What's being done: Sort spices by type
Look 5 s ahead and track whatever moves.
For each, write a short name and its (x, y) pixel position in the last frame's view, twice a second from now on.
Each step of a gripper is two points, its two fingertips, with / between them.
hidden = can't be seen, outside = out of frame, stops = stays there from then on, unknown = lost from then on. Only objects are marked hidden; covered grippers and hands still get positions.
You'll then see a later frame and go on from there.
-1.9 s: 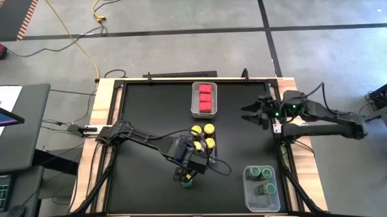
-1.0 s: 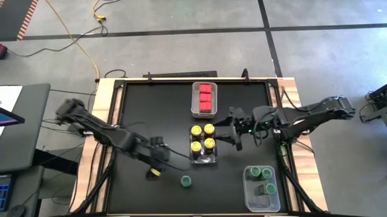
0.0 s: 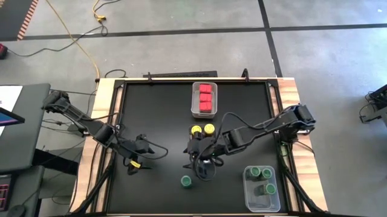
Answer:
robot's right gripper: (184, 167)/(184, 152) (187, 166)/(186, 149) (185, 173)/(182, 156) (175, 186)/(171, 168) (184, 191)/(180, 174) (188, 193)/(184, 177) (187, 192)/(183, 177) (187, 189)/(184, 177) (187, 188)/(185, 178) (186, 187)/(184, 177) (187, 183)/(186, 173)

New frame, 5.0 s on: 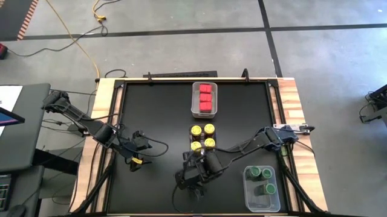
robot's right gripper: (187, 183)/(186, 173) (215, 186)/(213, 175) (239, 194)/(237, 183) (260, 190)/(260, 179) (267, 189)/(267, 178) (262, 189)/(262, 178) (259, 191)/(259, 180) (256, 193)/(256, 182) (255, 194)/(254, 184) stops

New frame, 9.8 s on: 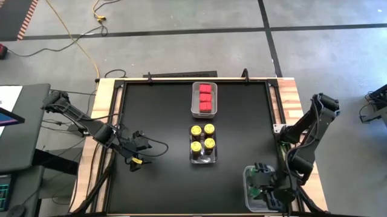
robot's right gripper: (255, 200)/(251, 187) (245, 194)/(244, 190) (242, 195)/(242, 195) (248, 195)/(248, 195) (251, 195)/(251, 194) (251, 195)/(251, 194) (245, 191)/(245, 190) (239, 178)/(239, 177) (236, 166)/(235, 165) (233, 156)/(233, 155) (232, 142)/(232, 141)

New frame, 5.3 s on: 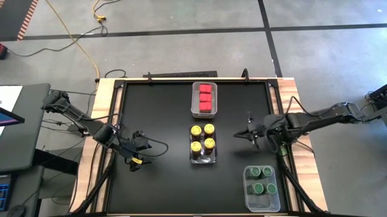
robot's left gripper: (152, 149)/(151, 163) (152, 149)/(151, 163) (152, 149)/(151, 163) (152, 149)/(151, 163) (152, 149)/(151, 163) (152, 149)/(151, 163) (152, 149)/(151, 163) (155, 146)/(155, 160) (161, 145)/(159, 160) stops
robot's right gripper: (234, 137)/(234, 135) (239, 134)/(239, 133) (244, 128)/(244, 127) (242, 133)/(242, 132) (239, 136)/(239, 135) stops

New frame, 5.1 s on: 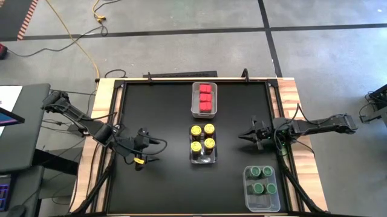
robot's left gripper: (160, 145)/(159, 159) (162, 138)/(161, 153) (160, 139)/(158, 154) (149, 121)/(148, 135) (151, 122)/(149, 134) (153, 122)/(152, 134) (155, 124)/(155, 136) stops

